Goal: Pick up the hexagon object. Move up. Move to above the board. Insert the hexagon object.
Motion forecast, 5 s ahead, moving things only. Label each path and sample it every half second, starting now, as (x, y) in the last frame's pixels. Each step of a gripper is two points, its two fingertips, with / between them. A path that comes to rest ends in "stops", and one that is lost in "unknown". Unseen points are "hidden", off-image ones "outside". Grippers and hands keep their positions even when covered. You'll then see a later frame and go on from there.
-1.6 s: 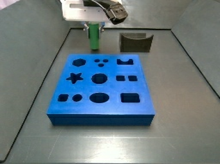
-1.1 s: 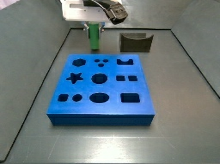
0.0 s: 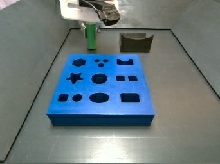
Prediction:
green hexagonal peg: (91, 36) (91, 36) (90, 36) (90, 36) (90, 36) (90, 36) (90, 36) (90, 36) (91, 27) (94, 9) hidden
gripper: (96, 40)/(87, 39) (95, 40)/(86, 39) (95, 40)/(86, 39) (95, 40)/(86, 39) (94, 40)/(86, 39) (94, 40)/(86, 39) (94, 40)/(86, 39) (94, 40)/(85, 39) (97, 34)/(87, 33) (101, 15)/(88, 14) outside

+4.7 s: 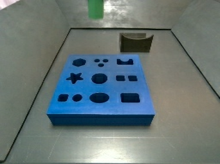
green hexagonal peg: (96, 1) hidden hidden hidden hidden (105, 6) (103, 16) (97, 24) (89, 32) (81, 41) (77, 46)
gripper: (103, 3)/(88, 2) outside outside outside outside (113, 9)/(98, 7) (108, 23)/(95, 20) (104, 31)/(94, 27) (96, 38)/(89, 33) (83, 47)/(78, 41) (77, 53)/(73, 47)

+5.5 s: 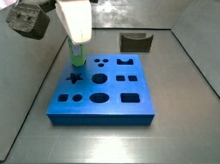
green hexagonal peg: (76, 49) (76, 49) (75, 51) (74, 53) (72, 56) (70, 58) (72, 58) (71, 58) (70, 58) (70, 57) (72, 56)
blue board with shaped holes: (101, 87) (101, 87) (100, 87) (99, 87) (97, 87) (95, 85) (95, 86) (89, 86) (81, 86) stops
gripper: (77, 55)/(73, 49) (77, 55)/(73, 49) (78, 56)/(72, 50) (75, 59)/(69, 53) (73, 60)/(68, 54) (71, 62)/(67, 56) (73, 61)/(69, 55) (69, 61)/(66, 55) (66, 61)/(65, 54) (66, 61)/(65, 54) (68, 61)/(67, 53)

